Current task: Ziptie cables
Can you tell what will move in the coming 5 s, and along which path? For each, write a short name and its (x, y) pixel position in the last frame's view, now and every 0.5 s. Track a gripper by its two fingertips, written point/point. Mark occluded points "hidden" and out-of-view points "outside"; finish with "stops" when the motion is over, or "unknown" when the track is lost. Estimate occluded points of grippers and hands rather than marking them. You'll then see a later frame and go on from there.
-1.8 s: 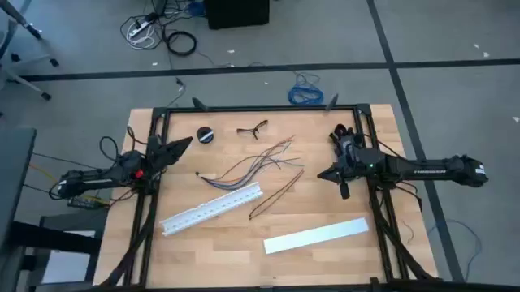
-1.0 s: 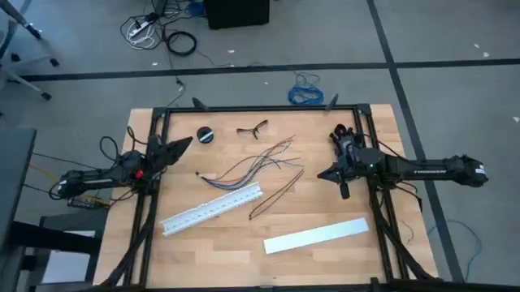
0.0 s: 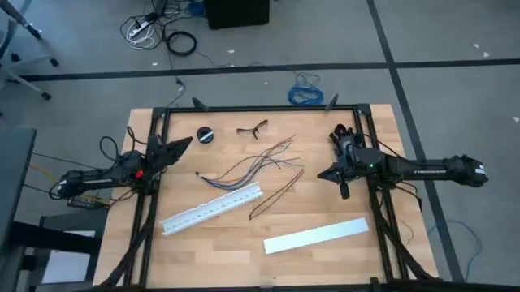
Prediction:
left gripper: (192, 136)/(193, 139) (192, 136)/(193, 139) (192, 136)/(193, 139) (192, 136)/(193, 138) (191, 135)/(192, 137) (191, 132)/(191, 134) (198, 133)/(199, 137) (208, 149)/(210, 161) (208, 157)/(210, 169) (210, 166)/(210, 179) (225, 179)/(223, 192)
right gripper: (317, 175)/(317, 177) (317, 175)/(317, 177) (317, 175)/(317, 177) (320, 155)/(320, 157) (321, 138)/(321, 140) (314, 131)/(313, 133) (299, 127)/(298, 130) (281, 160)/(280, 168) (280, 165)/(279, 175) (279, 169)/(279, 180) (281, 171)/(279, 182)

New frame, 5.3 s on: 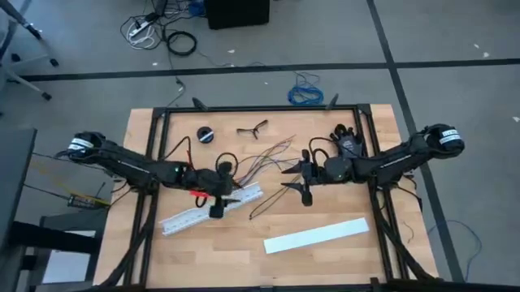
black zip tie: (277, 193) (277, 193) (276, 193) (275, 192) (273, 193) (271, 195) (268, 187) (263, 178) (262, 174) (265, 181) (266, 185)
black zip tie: (279, 196) (279, 196) (278, 197) (277, 197) (275, 200) (272, 204) (268, 190) (264, 178) (262, 174) (268, 184) (270, 193)
left gripper: (242, 187)/(240, 201) (251, 199)/(245, 214) (253, 205)/(246, 220) (251, 206)/(247, 220) (249, 208)/(246, 217) (246, 210)/(245, 213) (237, 196)/(236, 200) (231, 176)/(232, 178) (226, 171)/(227, 173) (233, 171)/(234, 173) (237, 170)/(237, 171)
right gripper: (281, 173)/(280, 184) (281, 173)/(280, 184) (281, 172)/(281, 183) (282, 169)/(281, 181) (282, 168)/(281, 180) (281, 168)/(280, 179) (282, 171)/(281, 182) (280, 170)/(279, 181) (285, 182)/(287, 193) (266, 182)/(265, 193) (256, 182)/(255, 193)

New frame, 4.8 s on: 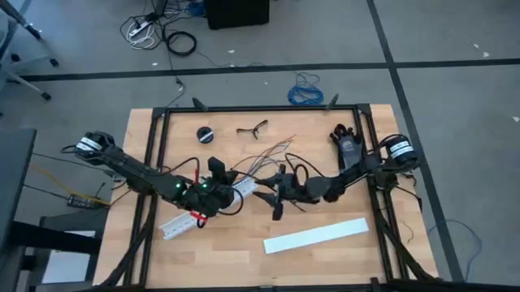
black zip tie: (266, 186) (266, 184) (266, 182) (258, 172) (248, 170) (252, 176) (261, 181) (267, 186) (269, 190) (271, 195) (271, 213)
black zip tie: (271, 190) (270, 197) (269, 203) stops
left gripper: (237, 171)/(238, 173) (236, 167)/(236, 169) (234, 164)/(235, 165) (233, 157)/(234, 159) (239, 165)/(239, 167) (246, 176)/(246, 179) (252, 182)/(252, 184) (256, 185)/(256, 187) (257, 182)/(257, 187) (258, 179)/(258, 187) (252, 178)/(252, 183)
right gripper: (254, 182)/(253, 193) (259, 181)/(258, 194) (264, 181)/(263, 195) (272, 215)/(276, 229) (270, 206)/(271, 219) (263, 184)/(261, 196) (260, 181)/(258, 194) (258, 181)/(257, 192) (258, 184)/(257, 190) (258, 187)/(258, 188) (259, 191)/(259, 193)

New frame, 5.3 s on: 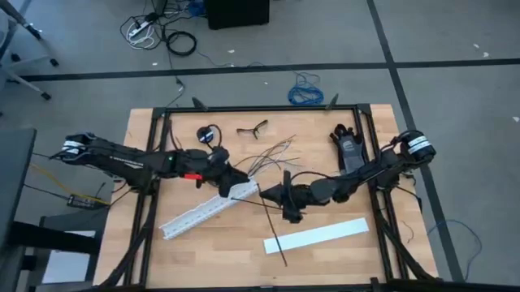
black zip tie: (271, 225) (264, 221) (262, 220) (260, 218) (258, 217) (259, 218) (259, 219) (256, 218) (257, 208) (261, 199) (261, 194)
left gripper: (249, 177)/(249, 181) (253, 178)/(253, 182) (255, 178)/(255, 181) (257, 178)/(257, 181) (259, 178)/(259, 180) (259, 177)/(259, 180) (259, 177)/(259, 179) (259, 176)/(259, 179) (260, 170)/(260, 173) (259, 160)/(259, 163) (259, 154)/(259, 156)
right gripper: (259, 193)/(259, 195) (258, 187)/(258, 189) (257, 186)/(257, 188) (256, 185)/(256, 186) (256, 183)/(256, 185) (255, 183)/(255, 185) (254, 183)/(254, 185) (253, 183)/(253, 186) (254, 188)/(255, 193) (258, 200)/(258, 208) (258, 206)/(258, 213)

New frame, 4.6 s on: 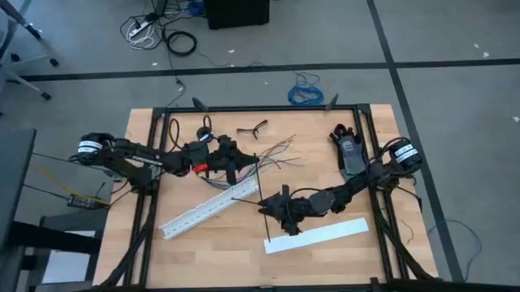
black zip tie: (262, 198) (261, 193) (260, 189) (259, 187) (259, 185) (257, 186) (255, 189) stops
left gripper: (259, 158)/(259, 161) (259, 152)/(259, 155) (258, 149)/(258, 151) (258, 149)/(258, 151) (258, 148)/(258, 150) (258, 161)/(258, 163) (259, 175)/(259, 177) (260, 180)/(260, 182) stops
right gripper: (258, 203)/(258, 211) (258, 207)/(258, 213) (258, 207)/(258, 213) (258, 208)/(258, 213) (258, 209)/(258, 212) (256, 208)/(256, 210) (254, 205)/(254, 207) (253, 204)/(253, 206) (253, 202)/(253, 205) stops

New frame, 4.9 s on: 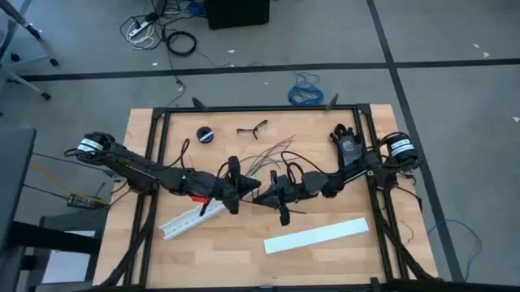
right gripper: (252, 200)/(252, 202) (251, 200)/(251, 202) (251, 199)/(251, 201) (251, 198)/(251, 199) (251, 196)/(251, 198) (251, 195)/(251, 197) (250, 193)/(250, 195) (249, 192)/(249, 194) (250, 189)/(250, 195) (253, 186)/(252, 199) (253, 183)/(252, 201)

